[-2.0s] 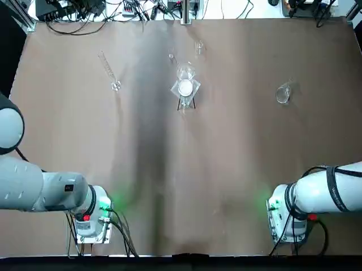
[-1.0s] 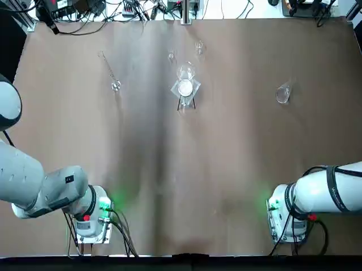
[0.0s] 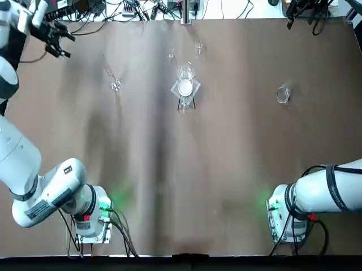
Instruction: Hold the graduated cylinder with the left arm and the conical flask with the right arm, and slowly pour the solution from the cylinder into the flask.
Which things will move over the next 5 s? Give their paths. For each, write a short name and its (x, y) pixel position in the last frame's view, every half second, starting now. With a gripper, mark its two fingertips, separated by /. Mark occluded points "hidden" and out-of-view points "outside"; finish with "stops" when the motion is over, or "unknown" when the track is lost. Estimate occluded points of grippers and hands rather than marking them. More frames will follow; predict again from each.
glass graduated cylinder: (110, 72) (110, 72) (110, 72) (110, 72) (110, 72) (110, 72) (109, 73) (109, 71) (109, 71) (108, 68) (108, 55)
left gripper: (74, 39)/(69, 55) (85, 50)/(80, 66) (96, 61)/(91, 77) (105, 66)/(100, 82) (110, 66)/(104, 82) (111, 67)/(106, 80) (111, 68)/(108, 77) (111, 65)/(110, 72) (111, 64)/(110, 71) (111, 61)/(109, 68) (111, 49)/(109, 55)
right gripper: (289, 28)/(309, 23) (287, 32)/(304, 26) (284, 37)/(300, 29) (289, 39)/(298, 31) (302, 41)/(303, 46) (307, 50)/(309, 61) (303, 61)/(307, 72) (299, 74)/(304, 88) (292, 81)/(296, 95) (287, 84)/(290, 99) (284, 86)/(288, 101)

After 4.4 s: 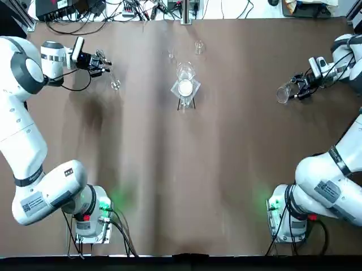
glass graduated cylinder: (109, 70) (107, 58) (113, 46) (121, 36) (128, 38) (135, 43) (142, 49) (148, 55) (153, 60) (154, 61) (155, 62)
glass conical flask: (284, 92) (284, 92) (284, 92) (284, 92) (284, 92) (284, 92) (284, 90) (286, 82) (288, 70) (290, 59) (290, 49)
left gripper: (111, 64)/(110, 71) (110, 51)/(108, 58) (117, 38)/(116, 45) (127, 30)/(124, 38) (135, 34)/(133, 41) (141, 39)/(140, 47) (149, 45)/(148, 53) (155, 51)/(155, 60) (160, 56)/(160, 64) (162, 58)/(162, 67) (162, 60)/(162, 69)
right gripper: (287, 84)/(290, 98) (285, 86)/(289, 101) (284, 87)/(288, 102) (283, 87)/(286, 103) (280, 87)/(283, 104) (279, 87)/(282, 104) (279, 85)/(282, 102) (280, 77)/(284, 94) (282, 66)/(286, 84) (284, 57)/(288, 74) (284, 48)/(289, 65)

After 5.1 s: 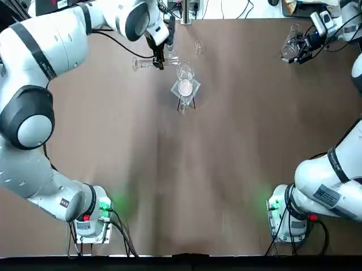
glass graduated cylinder: (155, 63) (156, 64) (157, 63) (158, 63) (159, 63) (158, 61) (157, 58) (157, 57) stops
glass conical flask: (290, 46) (288, 39) (283, 32) (277, 26) (274, 21) (270, 22) (266, 22) (263, 22) (259, 24) (256, 26) (249, 28)
right gripper: (284, 45)/(289, 62) (283, 40)/(288, 57) (278, 34)/(284, 51) (274, 28)/(280, 44) (271, 23)/(277, 39) (267, 24)/(273, 41) (263, 24)/(269, 41) (260, 24)/(266, 41) (257, 25)/(263, 42) (254, 27)/(260, 43) (248, 28)/(254, 45)

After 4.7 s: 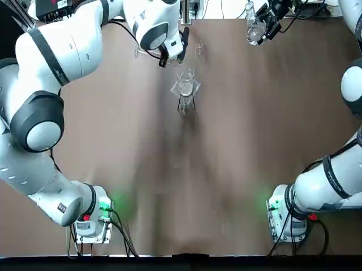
glass graduated cylinder: (157, 56) (158, 55) (154, 50) (149, 45) (144, 40) (126, 42) (112, 47) (108, 56) (109, 65) (110, 69) (110, 72)
glass conical flask: (255, 27) (244, 29) (236, 33) (227, 37) (218, 42) (214, 46) (211, 50) (209, 53) (207, 56) (207, 59) (205, 63)
left gripper: (163, 57)/(162, 66) (165, 55)/(164, 64) (160, 48)/(159, 57) (156, 41)/(154, 49) (151, 33)/(149, 41) (132, 35)/(130, 43) (116, 40)/(114, 48) (111, 50)/(109, 57) (112, 58)/(111, 66) (113, 63)/(111, 71) (110, 63)/(108, 76)
right gripper: (252, 27)/(259, 43) (244, 29)/(250, 46) (237, 33)/(242, 50) (230, 38)/(233, 54) (223, 42)/(225, 58) (222, 45)/(223, 61) (220, 49)/(220, 65) (219, 52)/(219, 68) (218, 54)/(218, 70) (218, 56)/(218, 72) (217, 60)/(217, 75)

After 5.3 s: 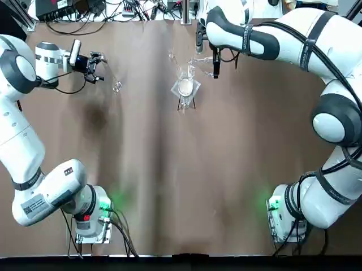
left gripper: (106, 62)/(103, 79) (93, 42)/(89, 60) (79, 23)/(74, 41) (86, 20)/(82, 36) (96, 19)/(93, 33) (93, 20)/(96, 31) (77, 23)/(92, 30) (68, 23)/(90, 28) (66, 20)/(88, 24) (63, 17)/(87, 20) (63, 16)/(85, 18)

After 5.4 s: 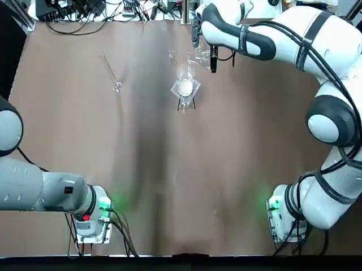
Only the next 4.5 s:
glass conical flask: (203, 59) (205, 54) (217, 41) (240, 31) (259, 27) (272, 37) (276, 49) (278, 61) (278, 71) (278, 77)
right gripper: (214, 56)/(213, 72) (216, 52)/(215, 68) (227, 38)/(226, 55) (248, 28)/(249, 45) (266, 24)/(268, 41) (274, 35)/(278, 51) (276, 46)/(280, 62) (275, 58)/(280, 74) (274, 68)/(279, 83) (275, 73)/(279, 88)

